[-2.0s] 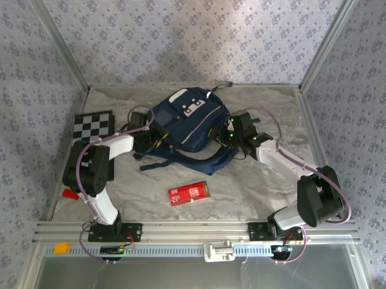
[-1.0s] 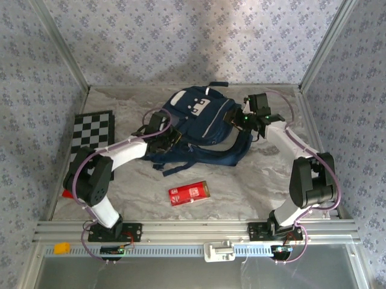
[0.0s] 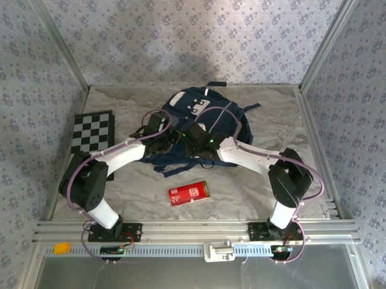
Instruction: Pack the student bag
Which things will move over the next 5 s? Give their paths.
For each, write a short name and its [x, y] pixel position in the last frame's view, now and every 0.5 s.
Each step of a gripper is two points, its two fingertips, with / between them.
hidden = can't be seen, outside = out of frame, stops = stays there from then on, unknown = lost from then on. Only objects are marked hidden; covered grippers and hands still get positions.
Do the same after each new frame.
navy blue backpack: [203, 126] [203, 126] [203, 126] [200, 126] [198, 126] [187, 122] [188, 122] [188, 122] [188, 121] [190, 121] [195, 121]
robot's left gripper: [179, 136]/[179, 136] [179, 136]/[179, 136] [178, 136]/[178, 136] [174, 135]/[174, 135] [173, 134]/[173, 134] [161, 121]/[161, 121] [156, 129]/[161, 121] [178, 146]/[181, 137] [175, 137]/[175, 137] [159, 120]/[159, 120] [161, 135]/[166, 126]
robot's right gripper: [188, 149]/[196, 149] [190, 145]/[194, 145] [196, 148]/[196, 148] [196, 150]/[199, 150] [198, 149]/[198, 149] [206, 149]/[206, 149] [192, 147]/[193, 147] [192, 147]/[192, 147] [194, 146]/[194, 146] [202, 145]/[202, 145] [191, 148]/[191, 148]

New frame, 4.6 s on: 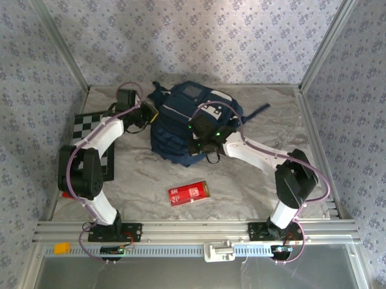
navy blue backpack: [191, 120] [195, 122] [194, 122] [193, 122] [190, 123] [189, 124] [189, 125] [188, 126] [184, 128] stops
robot's left gripper: [156, 115]/[157, 114] [168, 140]/[172, 131] [174, 135]/[175, 133] [165, 132]/[165, 132] [159, 128]/[159, 128] [148, 130]/[154, 122] [159, 138]/[177, 132] [162, 139]/[185, 137] [165, 143]/[188, 142] [166, 145]/[189, 141] [162, 145]/[183, 140]
robot's right gripper: [194, 146]/[194, 146] [191, 148]/[191, 148] [190, 148]/[191, 148] [208, 144]/[208, 144] [219, 137]/[219, 137] [213, 134]/[222, 136] [203, 121]/[211, 125] [201, 125]/[203, 126] [196, 129]/[196, 129] [195, 128]/[196, 128] [195, 126]/[195, 126]

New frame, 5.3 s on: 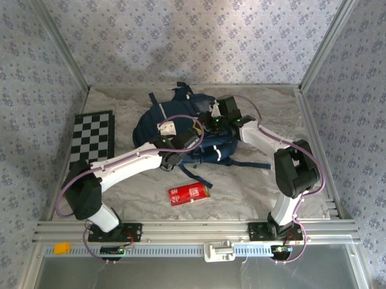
navy blue backpack: [183, 128] [183, 128] [184, 128] [186, 128] [187, 130] [186, 134] [185, 134] [186, 134] [188, 134] [191, 134] [193, 135]
robot's left gripper: [161, 146]/[175, 143] [167, 146]/[176, 145] [173, 143]/[174, 143] [169, 140]/[170, 140] [200, 147]/[200, 147] [200, 147]/[200, 147] [199, 148]/[199, 148] [199, 148]/[199, 148] [188, 146]/[188, 146] [186, 149]/[186, 149] [194, 147]/[194, 147]
robot's right gripper: [195, 126]/[195, 126] [195, 126]/[195, 126] [197, 125]/[197, 125] [200, 123]/[200, 123] [205, 107]/[211, 112] [201, 124]/[209, 131] [206, 133]/[214, 141] [205, 136]/[207, 138] [214, 133]/[214, 133] [217, 118]/[223, 125] [216, 132]/[221, 140]

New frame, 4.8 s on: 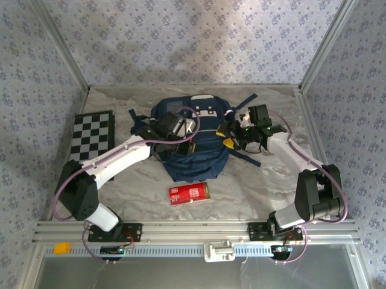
navy blue backpack: [193, 135] [192, 135] [194, 133] [195, 130] [194, 130] [194, 130] [194, 130] [194, 129] [192, 126] stops
robot's left gripper: [192, 148]/[192, 148] [195, 146]/[195, 146] [194, 146]/[194, 146] [178, 142]/[178, 142] [181, 142]/[181, 142] [182, 142]/[182, 142] [181, 142]/[181, 142] [171, 133]/[171, 133] [160, 132]/[169, 132] [150, 175]/[162, 171] [162, 188]/[170, 184]
robot's right gripper: [217, 133]/[224, 141] [218, 131]/[221, 136] [220, 130]/[221, 130] [223, 116]/[225, 118] [215, 122]/[223, 132] [202, 126]/[209, 134] [205, 128]/[206, 129] [205, 124]/[205, 125] [204, 117]/[210, 124] [217, 158]/[228, 163] [208, 181]/[218, 183]

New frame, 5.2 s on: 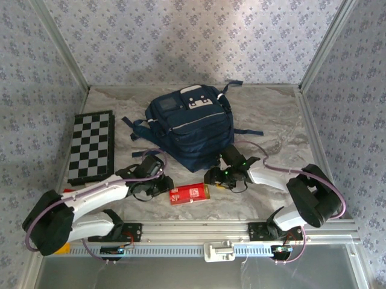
flat red packet: [189, 193] [190, 194] [191, 195] [191, 194] [199, 184] [215, 167] [222, 156] [229, 146] [213, 134] [197, 126] [195, 125]
robot's left gripper: [166, 189]/[172, 187] [170, 192]/[171, 191] [171, 191]/[172, 191] [171, 191]/[172, 190] [165, 183]/[168, 182] [178, 130]/[189, 136] [192, 116]/[202, 127] [195, 114]/[196, 114] [193, 115]/[193, 115] [191, 117]/[191, 117] [191, 117]/[191, 117]
robot's right gripper: [205, 183]/[216, 185] [204, 183]/[215, 186] [200, 186]/[210, 189] [199, 189]/[203, 190] [206, 180]/[206, 181] [234, 161]/[234, 161] [244, 154]/[244, 155] [243, 145]/[244, 145] [223, 129]/[223, 130] [206, 120]/[209, 124] [213, 126]/[218, 130]

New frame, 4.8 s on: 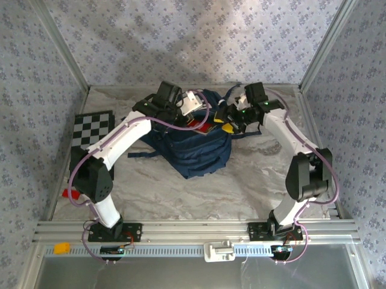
robot's left gripper: [191, 117]/[191, 117] [191, 117]/[191, 117] [191, 117]/[191, 117] [190, 117]/[191, 118] [190, 117]/[191, 118] [190, 117]/[190, 118] [190, 118]/[190, 118] [189, 119]/[189, 119] [178, 115]/[188, 122] [155, 132]/[163, 125] [169, 127]/[170, 126]
robot's right gripper: [215, 120]/[222, 128] [201, 130]/[204, 132] [207, 122]/[210, 124] [202, 132]/[210, 135] [207, 126]/[213, 128] [213, 121]/[218, 122] [213, 127]/[215, 127] [219, 120]/[223, 121] [216, 122]/[223, 124] [200, 132]/[208, 134] [207, 126]/[214, 129]

